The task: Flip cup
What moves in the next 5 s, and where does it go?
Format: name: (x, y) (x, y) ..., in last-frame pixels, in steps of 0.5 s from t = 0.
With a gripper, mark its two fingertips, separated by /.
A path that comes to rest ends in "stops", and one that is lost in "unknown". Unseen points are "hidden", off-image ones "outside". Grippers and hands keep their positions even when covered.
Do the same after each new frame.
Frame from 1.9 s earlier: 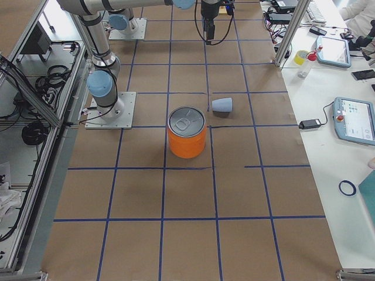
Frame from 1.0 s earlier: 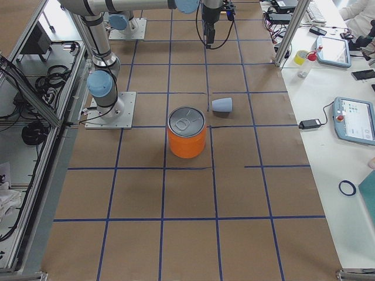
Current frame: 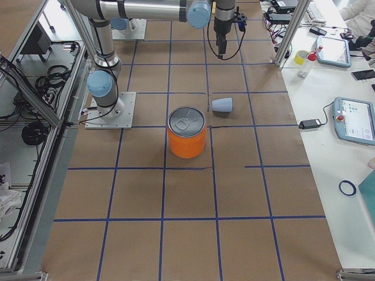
light blue cup: (222, 105) (222, 105) (222, 105) (222, 105) (222, 105) (222, 105) (222, 105) (222, 105) (222, 105) (221, 103) (221, 90)
robot's right gripper: (219, 48)/(221, 59) (232, 73)/(233, 85) (232, 89)/(232, 102) (228, 95)/(228, 107) (228, 98)/(228, 110) (226, 100)/(227, 112) (226, 102)/(227, 114) (226, 103)/(227, 114) (226, 106)/(226, 113) (225, 107)/(226, 111) (226, 99)/(227, 102)

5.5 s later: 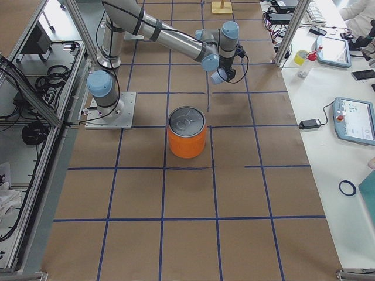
light blue cup: (220, 76) (216, 66) (213, 56) (211, 51) (210, 53) (209, 53) stops
robot's left gripper: outside outside outside outside outside outside outside outside outside outside outside/(215, 1)
robot's right gripper: (223, 78)/(225, 80) (217, 61)/(221, 63) (211, 52)/(215, 53) (209, 50)/(213, 50) (208, 53)/(211, 52) (206, 54)/(210, 53) (205, 56)/(209, 56) (205, 56)/(209, 56) (200, 55)/(213, 54) (200, 52)/(213, 52) (201, 49)/(215, 49)

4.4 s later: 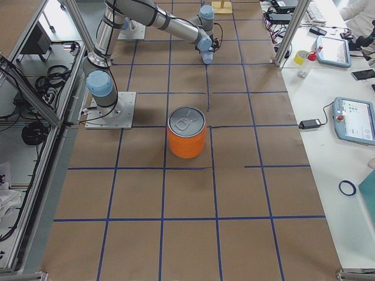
light blue cup: (207, 54) (207, 54) (207, 54) (207, 54) (207, 54) (207, 54) (208, 52) (215, 43) (231, 20) (230, 20) (228, 21)
robot's left gripper: outside outside (214, 17)/(219, 17) (213, 34)/(217, 32) (209, 46)/(213, 42) (205, 52)/(209, 49) (208, 52)/(209, 52) (222, 41)/(223, 41) (233, 22)/(233, 23) (229, 19)/(229, 19) (227, 21)/(227, 22)
robot's right gripper: (200, 53)/(213, 52) (201, 49)/(214, 49) (204, 45)/(218, 47) (202, 37)/(217, 42) (200, 31)/(213, 38) (198, 27)/(207, 37) (198, 30)/(203, 40) (195, 31)/(198, 42) (195, 32)/(197, 44) (196, 34)/(196, 46) (200, 35)/(201, 47)

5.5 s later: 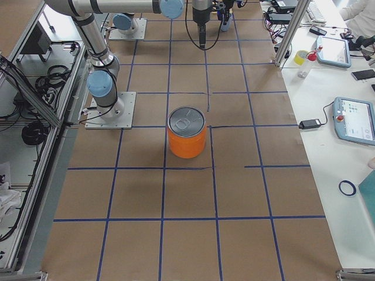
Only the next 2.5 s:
robot's left gripper: (225, 24)/(225, 26) (225, 13)/(226, 20) outside/(221, 6) outside/(205, 2) outside outside

